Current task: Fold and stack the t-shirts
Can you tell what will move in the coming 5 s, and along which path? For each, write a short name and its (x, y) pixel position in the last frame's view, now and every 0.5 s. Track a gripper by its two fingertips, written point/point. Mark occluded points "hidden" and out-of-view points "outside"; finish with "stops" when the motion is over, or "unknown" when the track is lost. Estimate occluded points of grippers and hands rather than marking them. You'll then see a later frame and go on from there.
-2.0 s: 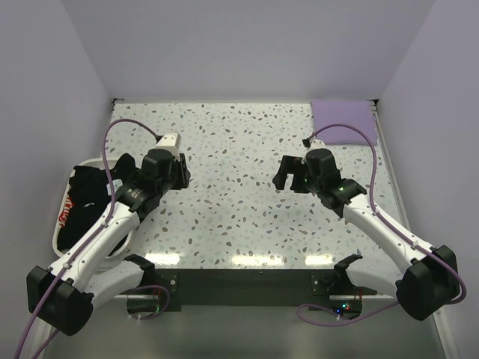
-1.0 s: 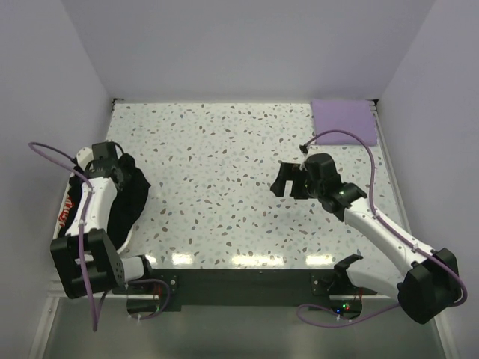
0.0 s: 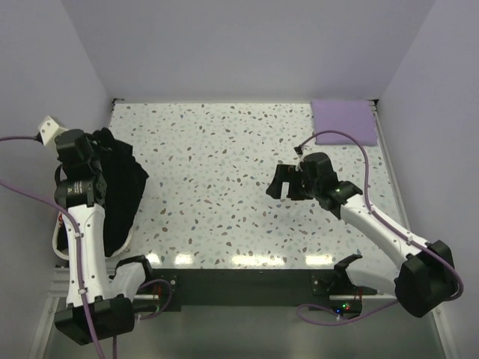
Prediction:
black t-shirt: (107, 191) (138, 106) (190, 135) (203, 178) (204, 187) (203, 187) (204, 185) (216, 173) (228, 159) (232, 166) (234, 165)
robot's left gripper: (98, 146)/(98, 146) (123, 59)/(124, 59) (170, 73)/(170, 73) (196, 157)/(204, 153) (185, 189)/(196, 185) (188, 212)/(205, 209) (191, 213)/(195, 212) (185, 176)/(185, 176) (166, 128)/(166, 128) (186, 133)/(196, 130) (190, 134)/(202, 131)
robot's right gripper: (267, 191)/(289, 192) (266, 191)/(288, 191) (269, 185)/(292, 185) (261, 179)/(280, 180) (233, 181)/(251, 180) (221, 141)/(235, 143) (212, 145)/(218, 146) (258, 130)/(259, 130) (285, 121)/(286, 122) (276, 134)/(289, 137) (294, 111)/(305, 118)

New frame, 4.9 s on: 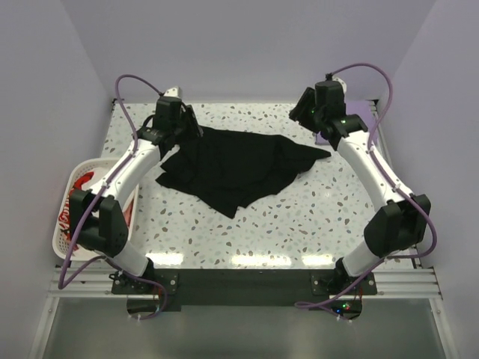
black t-shirt: (234, 165) (234, 165) (234, 165) (234, 165) (233, 166) (233, 174) (241, 174) (250, 173) (258, 172) (250, 164) (243, 135)
robot's left gripper: (190, 134)/(202, 131) (191, 163)/(205, 159) (222, 210)/(234, 210) (230, 210)/(238, 211) (209, 205)/(209, 205) (181, 193)/(181, 193) (176, 193)/(176, 193) (173, 186)/(173, 186) (153, 148)/(153, 148) (126, 118)/(126, 118) (149, 62)/(149, 62)
robot's right gripper: (292, 113)/(304, 120) (304, 136)/(318, 145) (302, 164)/(316, 173) (303, 167)/(317, 176) (305, 170)/(319, 179) (310, 172)/(324, 182) (314, 169)/(327, 180) (320, 163)/(320, 163) (343, 115)/(343, 115) (378, 73)/(378, 73) (342, 52)/(342, 52)

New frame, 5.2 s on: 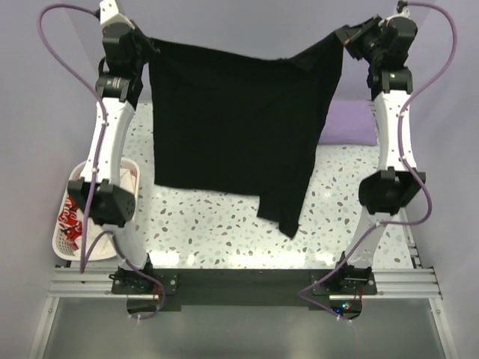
black t-shirt: (241, 121) (241, 55) (240, 118) (235, 157) (234, 160) stops
robot's left gripper: (150, 38)/(150, 38) (124, 19)/(124, 19) (159, 165)/(159, 165) (152, 186)/(152, 186) (155, 196)/(156, 195) (157, 197)/(158, 196) (157, 197)/(158, 196) (158, 200)/(159, 199) (154, 204)/(155, 202) stops
robot's right gripper: (339, 30)/(339, 30) (356, 14)/(356, 14) (318, 172)/(318, 172) (304, 200)/(308, 204) (298, 155)/(310, 161) (298, 151)/(306, 154) (308, 157)/(309, 157) (318, 165)/(324, 169) (312, 181)/(322, 187) (309, 208)/(319, 216) (306, 214)/(313, 220)

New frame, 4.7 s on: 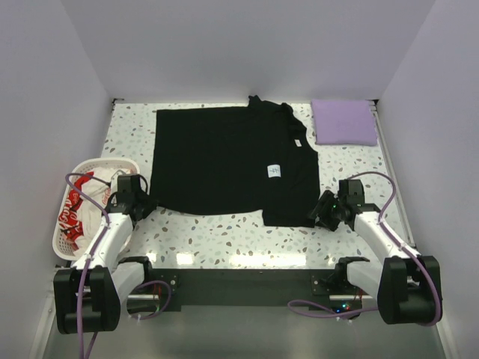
black t-shirt: (236, 161) (236, 161) (235, 160) (232, 156) (229, 154) (230, 154) (231, 156) (231, 156) (231, 156) (231, 154) (232, 151)
robot's left gripper: (153, 206)/(154, 205) (153, 206)/(154, 206) (153, 206)/(154, 205) (154, 188)/(154, 187) (154, 182)/(159, 178) (152, 215)/(159, 208) (150, 217)/(159, 209) (151, 218)/(157, 212) (154, 214)/(154, 214) (157, 198)/(157, 198) (162, 175)/(162, 175)
robot's right gripper: (306, 216)/(315, 223) (306, 215)/(309, 218) (308, 209)/(308, 209) (308, 179)/(308, 179) (305, 159)/(305, 159) (302, 164)/(302, 164) (301, 166)/(301, 167) (300, 169)/(301, 169) (300, 168)/(301, 169) (301, 167)/(301, 167) (300, 145)/(300, 145)

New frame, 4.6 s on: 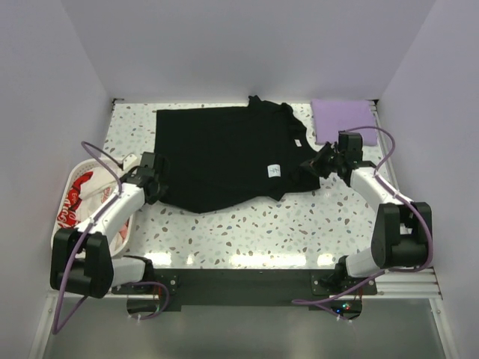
black t-shirt: (231, 154) (232, 150) (233, 146) (234, 143) stops
robot's left gripper: (157, 195)/(157, 195) (162, 174)/(162, 174) (159, 171)/(159, 171) (157, 163)/(157, 163) (158, 159)/(158, 159) (156, 158)/(156, 158) (156, 159)/(159, 156) (152, 165)/(164, 152) (165, 175)/(178, 163) stops
robot's right gripper: (302, 165)/(302, 165) (299, 144)/(299, 144) (297, 139)/(297, 139) (298, 138)/(298, 138) (300, 137)/(300, 137) (300, 139)/(300, 139) (299, 140)/(300, 141) (298, 134)/(306, 141) (274, 152)/(286, 159) (274, 153)/(286, 160) (271, 148)/(283, 156)

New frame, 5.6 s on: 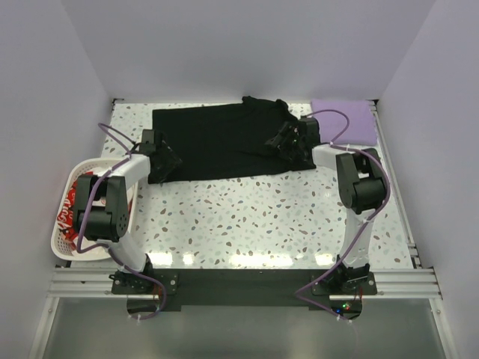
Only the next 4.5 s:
robot's left gripper: (167, 176)/(179, 165) (167, 176)/(179, 165) (164, 179)/(177, 167) (162, 193)/(174, 182) (158, 191)/(169, 180) (157, 190)/(168, 179) (156, 191)/(170, 178) (157, 190)/(168, 179) (156, 186)/(164, 177) (157, 183)/(160, 178)
robot's right gripper: (265, 144)/(276, 153) (260, 132)/(269, 142) (259, 114)/(270, 124) (280, 131)/(291, 137) (285, 142)/(288, 143) (279, 132)/(284, 135) (276, 129)/(289, 136) (291, 116)/(306, 124) (301, 163)/(313, 172) (308, 161)/(318, 171)

